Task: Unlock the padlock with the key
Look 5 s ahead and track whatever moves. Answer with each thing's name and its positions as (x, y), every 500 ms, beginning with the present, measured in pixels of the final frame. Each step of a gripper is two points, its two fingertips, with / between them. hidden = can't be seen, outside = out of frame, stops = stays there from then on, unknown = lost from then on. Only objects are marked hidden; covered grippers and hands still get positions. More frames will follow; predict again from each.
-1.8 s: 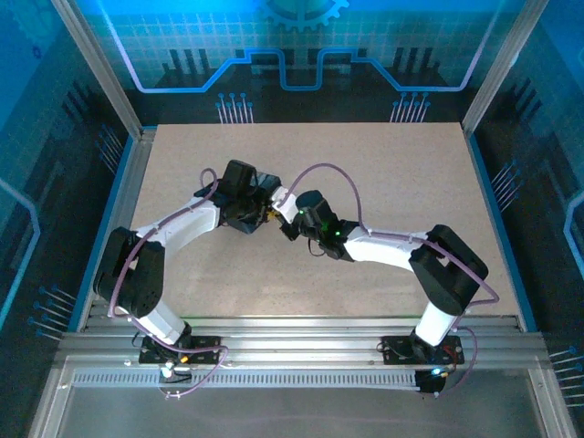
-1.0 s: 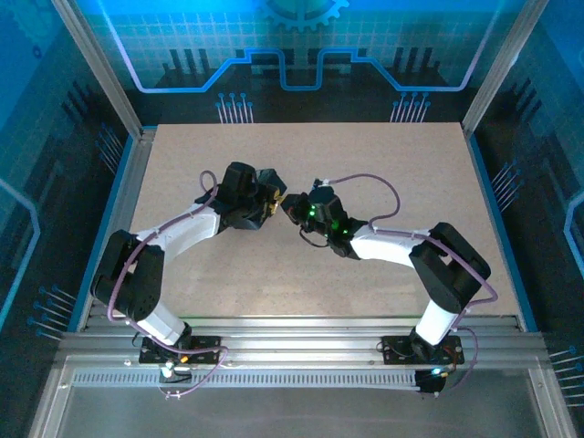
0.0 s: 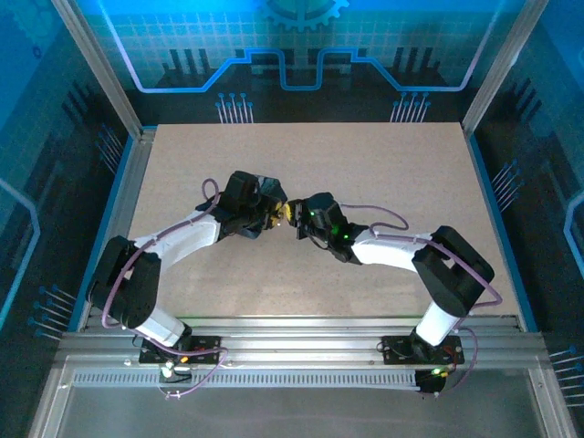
small padlock: (273, 214) (271, 216) (272, 216) (273, 215) (273, 215) (272, 214) (270, 212) (266, 208) (267, 204) stops
silver keys on a ring: (280, 218) (277, 219) (278, 218) (280, 218) hidden hidden hidden hidden hidden (278, 196) (279, 201)
robot's left gripper: (277, 215)/(279, 207) (273, 220)/(276, 211) (274, 220)/(278, 211) (276, 219)/(280, 211) (276, 219)/(280, 211) (276, 219)/(280, 211) (274, 218)/(278, 209) (272, 212)/(274, 203) (272, 204)/(273, 195) stops
robot's right gripper: (289, 205)/(288, 206) (306, 182)/(313, 185) (296, 221)/(299, 210) (288, 226)/(287, 214) (282, 222)/(281, 211) (279, 222)/(278, 214) (277, 218)/(277, 215) (276, 210)/(277, 209) (280, 196)/(280, 196) (282, 193)/(282, 193) (295, 185)/(298, 188)

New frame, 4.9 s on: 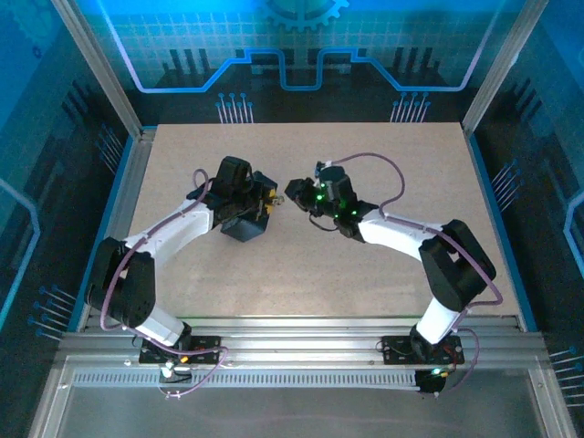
dark blue painted tin box: (249, 205) (249, 206) (249, 208) (250, 209) (249, 209) (245, 207) (240, 206) (238, 205) (237, 205) (238, 207) (244, 210)
small padlock: (268, 200) (269, 203) (269, 207) (269, 208) (269, 208) (264, 207) (259, 206) stops
silver keys on a ring: (279, 201) (277, 205) (278, 210) (278, 211) hidden hidden hidden hidden hidden (265, 206) (266, 207)
robot's left gripper: (271, 204)/(273, 195) (271, 208)/(272, 199) (271, 212)/(273, 203) (271, 213)/(274, 204) (271, 213)/(274, 204) (269, 215)/(272, 206) (262, 214)/(265, 205) (259, 208)/(261, 200) stops
robot's right gripper: (286, 188)/(288, 190) (288, 183)/(295, 184) (285, 217)/(287, 207) (283, 213)/(283, 204) (281, 216)/(281, 208) (277, 215)/(277, 212) (271, 212)/(271, 212) (268, 208)/(268, 207) stops

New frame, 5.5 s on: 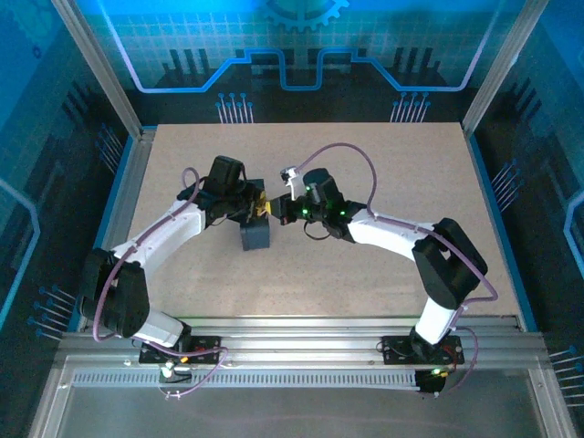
robot's left gripper: (261, 207)/(263, 198) (257, 207)/(262, 188) (232, 202)/(241, 185) (232, 196)/(245, 183) (231, 197)/(244, 185) (232, 198)/(245, 186) (227, 200)/(239, 188) (221, 197)/(233, 185) (218, 190)/(230, 179) (223, 188)/(234, 178) (223, 188)/(233, 180)
robot's right gripper: (269, 204)/(269, 204) (274, 205)/(274, 205) (274, 208)/(277, 206) (267, 204)/(273, 194) (268, 216)/(272, 205) (265, 210)/(267, 203) (264, 210)/(265, 206) (258, 198)/(261, 197) (257, 198)/(260, 197) (253, 199)/(256, 197) (250, 204)/(252, 201)

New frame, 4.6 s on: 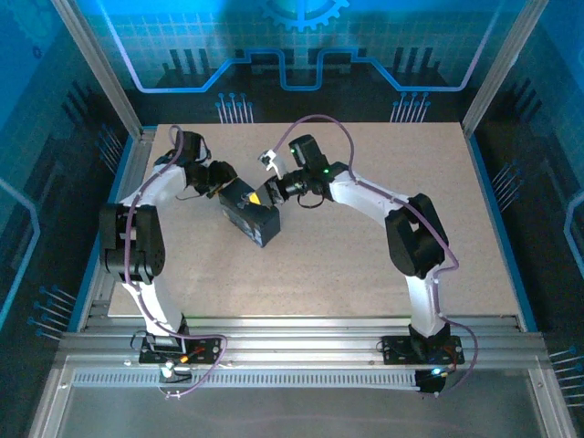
robot's right gripper: (253, 198)/(256, 196) (251, 207)/(252, 204) (258, 202)/(261, 197) (260, 202)/(262, 191) (263, 208)/(262, 192) (261, 212)/(258, 198) (258, 208)/(257, 202) (252, 204)/(252, 202) (251, 200)/(252, 195) (247, 195)/(249, 183) (248, 201)/(247, 189)

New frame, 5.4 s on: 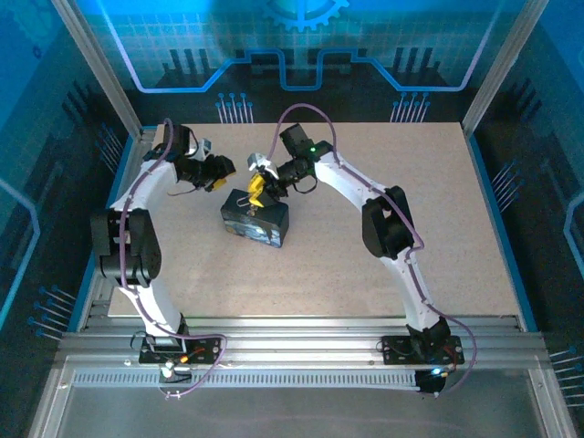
dark blue painted tin box: (255, 218) (255, 219) (255, 220) (255, 220) (255, 220) (255, 220) (255, 220) (255, 220) (255, 220) (274, 200) (279, 196)
small padlock: (249, 201) (249, 201) (260, 204) (299, 214) (336, 223) stops
robot's left gripper: (225, 181)/(235, 173) (225, 178)/(234, 170) (224, 176)/(233, 168) (223, 177)/(232, 169) (221, 175)/(231, 166) (219, 181)/(229, 172) (213, 184)/(223, 176) (209, 186)/(219, 177) (208, 187)/(218, 178) (226, 194)/(238, 188) (246, 208)/(261, 202)
robot's right gripper: (251, 202)/(249, 193) (254, 206)/(253, 197) (253, 200)/(253, 194) (287, 187)/(290, 183) (330, 223)/(338, 221) (295, 216)/(313, 199) (264, 225)/(274, 199) (265, 235)/(274, 211) (263, 224)/(273, 209) (285, 197)/(296, 203) (288, 188)/(299, 201)

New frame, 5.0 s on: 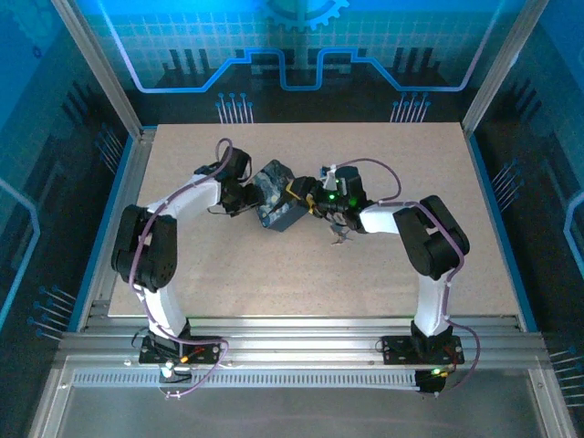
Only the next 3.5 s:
dark blue painted tin box: (279, 195) (286, 192) (287, 192) (290, 197) (271, 196) stops
robot's left gripper: (245, 209)/(260, 204) (249, 202)/(263, 195) (249, 200)/(263, 194) (247, 201)/(262, 195) (222, 191)/(241, 181) (183, 213)/(214, 207) (188, 213)/(219, 211) (191, 205)/(221, 204)
robot's right gripper: (288, 188)/(299, 201) (297, 189)/(315, 199) (289, 194)/(311, 199) (291, 201)/(314, 201) (270, 207)/(289, 206) (350, 201)/(377, 194) (368, 210)/(397, 203) (374, 208)/(403, 202)

